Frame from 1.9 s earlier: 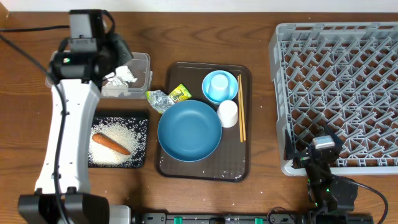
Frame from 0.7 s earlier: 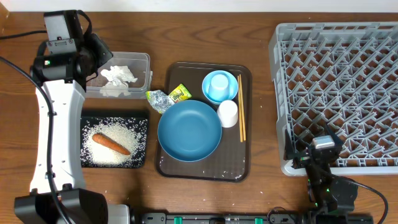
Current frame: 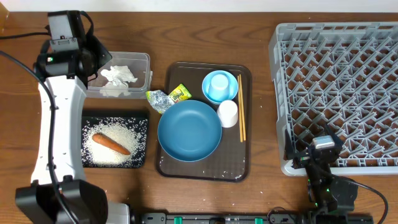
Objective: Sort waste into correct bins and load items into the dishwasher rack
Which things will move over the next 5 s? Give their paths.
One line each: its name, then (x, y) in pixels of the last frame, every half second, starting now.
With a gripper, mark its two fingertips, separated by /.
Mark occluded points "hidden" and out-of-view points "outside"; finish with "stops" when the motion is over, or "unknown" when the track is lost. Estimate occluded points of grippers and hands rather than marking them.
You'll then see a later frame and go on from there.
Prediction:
yellow foil wrapper: (168, 98) (168, 98) (168, 98) (168, 98) (168, 98) (168, 98) (169, 98) (172, 97) (176, 96) (170, 81) (154, 64)
robot's left gripper: (98, 54)/(98, 54) (97, 54)/(97, 54) (102, 65)/(111, 59) (129, 85)/(142, 78) (146, 100)/(168, 94) (145, 100)/(165, 95) (148, 100)/(166, 96) (156, 99)/(169, 96) (162, 98)/(162, 98) (169, 84)/(170, 84) (130, 67)/(130, 66)

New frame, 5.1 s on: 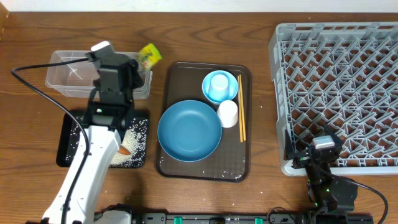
yellow foil wrapper: (142, 61) hidden hidden hidden (132, 76) stops
robot's left gripper: (119, 64)/(120, 63) (101, 72)/(117, 62) (85, 71)/(111, 53) (101, 74)/(125, 58) (93, 77)/(119, 59) (100, 106)/(130, 88) (103, 144)/(131, 123) (105, 150)/(133, 128) (108, 148)/(141, 135) (127, 129)/(159, 132) (125, 128)/(156, 132)

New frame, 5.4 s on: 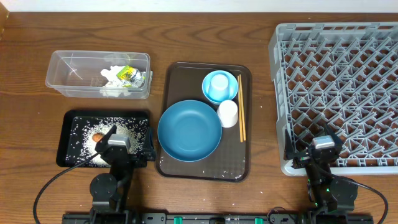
robot's right gripper: (287, 130)/(322, 123) (287, 130)/(322, 123) (287, 130)/(322, 123) (269, 143)/(300, 121) (284, 147)/(310, 122) (290, 110)/(322, 92) (270, 107)/(294, 97) (240, 96)/(266, 92) (218, 105)/(248, 102) (217, 109)/(241, 108) (222, 108)/(239, 107)

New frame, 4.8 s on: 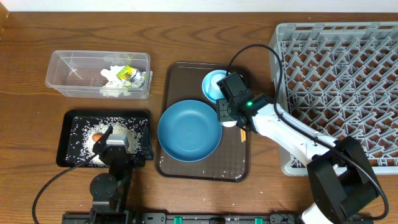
pale pink cup: (228, 113) hidden hidden (374, 104) (377, 106) hidden (377, 106) (377, 106) (374, 106) (371, 106) hidden
robot's right gripper: (220, 109)/(237, 108) (239, 78)/(259, 78) (367, 66)/(387, 78) (373, 82)/(397, 102) (348, 67)/(370, 84) (304, 68)/(313, 71) outside outside (393, 99)/(393, 99) (374, 86)/(374, 86) (260, 58)/(284, 60)

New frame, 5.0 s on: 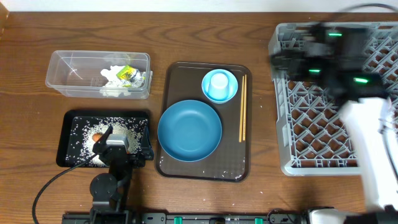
light blue cup: (219, 85) (219, 85) (219, 85) (237, 65) (302, 48) (397, 81) (396, 101) (396, 116) hidden (396, 116) (396, 116)
robot's right gripper: (260, 58)/(284, 60) (203, 75)/(231, 70) (210, 80)/(229, 78) (214, 76)/(230, 75) (346, 8)/(365, 17) outside outside (392, 30)/outside (231, 48)/(247, 47) (193, 81)/(208, 78) (199, 85)/(209, 85)

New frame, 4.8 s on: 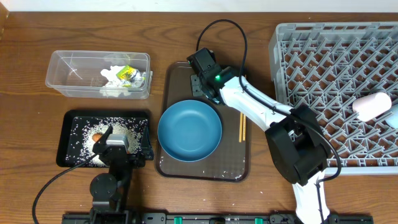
small light blue bowl: (220, 86) hidden (265, 36) (348, 39) (356, 54) (367, 57) (362, 54) (363, 55) (367, 57) (365, 67) (364, 78)
robot's right gripper: (196, 84)/(209, 82) (205, 88)/(206, 88) (264, 20)/(264, 20) (353, 31)/(353, 31) (367, 44)/(367, 44) (377, 45)/(377, 45) (368, 43)/(368, 43) (368, 45)/(367, 45) (379, 52)/(379, 54) outside (311, 38)/(333, 48)

